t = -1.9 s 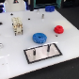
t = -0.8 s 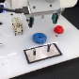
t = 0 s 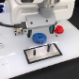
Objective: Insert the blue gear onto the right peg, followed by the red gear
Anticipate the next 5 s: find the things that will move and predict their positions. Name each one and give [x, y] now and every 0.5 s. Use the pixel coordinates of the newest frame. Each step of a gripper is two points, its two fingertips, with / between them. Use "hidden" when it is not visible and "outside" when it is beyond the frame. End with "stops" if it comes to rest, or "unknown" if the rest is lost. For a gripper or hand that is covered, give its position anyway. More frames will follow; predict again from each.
blue gear: [40, 38] [40, 38] [40, 38] [41, 37] [41, 36] [44, 37] [46, 39] [49, 41] [49, 44] [49, 44] [50, 45]
robot gripper: [29, 37]/[52, 33] [29, 42]/[51, 38] [29, 43]/[50, 39] [31, 42]/[50, 38] [33, 40]/[50, 37] [36, 41]/[52, 38] [38, 44]/[56, 40] [41, 46]/[59, 42] [41, 49]/[59, 45] [41, 49]/[59, 45] [42, 51]/[59, 46]

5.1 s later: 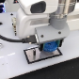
blue gear: [50, 46] [49, 49] [48, 50] stops
red gear: hidden hidden hidden [59, 30] [59, 30] [59, 30] [59, 30] [59, 30] [59, 30] [60, 29] [62, 27]
robot gripper: [42, 51]/[59, 47] [41, 54]/[59, 50] [40, 54]/[61, 49] [40, 47]/[63, 42] [42, 38]/[65, 33] [48, 31]/[68, 27] [53, 28]/[71, 25] [53, 31]/[71, 27] [52, 33]/[69, 30] [53, 33]/[69, 30] [57, 31]/[69, 28]

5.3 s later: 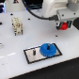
red gear: [64, 26] [63, 24] [62, 23] [59, 29] [56, 38] [54, 44] [53, 45] [53, 46] [53, 44] [53, 43] [52, 44]
robot gripper: [59, 29]/[69, 27] [57, 28]/[68, 26] [55, 27]/[68, 24] [52, 34]/[66, 31] [49, 44]/[64, 40] [47, 50]/[61, 46] [46, 50]/[60, 47] [46, 50]/[60, 48] [46, 49]/[60, 46] [46, 48]/[60, 45] [45, 49]/[59, 46]

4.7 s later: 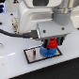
red gear: [53, 43] [52, 45] [53, 43] [52, 45] [52, 45] [52, 44] [51, 44] [51, 45] [51, 45] [52, 44] [51, 45]
robot gripper: [46, 48]/[60, 45] [45, 50]/[59, 47] [46, 48]/[60, 45] [45, 49]/[59, 46] [45, 49]/[59, 46] [45, 48]/[60, 46] [45, 49]/[59, 46] [44, 49]/[59, 46] [45, 49]/[59, 46] [45, 48]/[59, 45] [44, 49]/[58, 47]

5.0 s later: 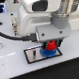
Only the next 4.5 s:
red gear: [51, 45] [51, 44] [51, 44] [51, 45] [51, 45] [51, 43] [51, 44] [50, 47] [50, 48] [49, 48]
robot gripper: [44, 49]/[58, 47] [44, 49]/[59, 46] [44, 48]/[59, 46] [44, 49]/[58, 46] [44, 49]/[58, 46] [44, 47]/[58, 45] [43, 49]/[58, 46] [43, 51]/[57, 48] [43, 53]/[57, 50] [41, 53]/[58, 49]

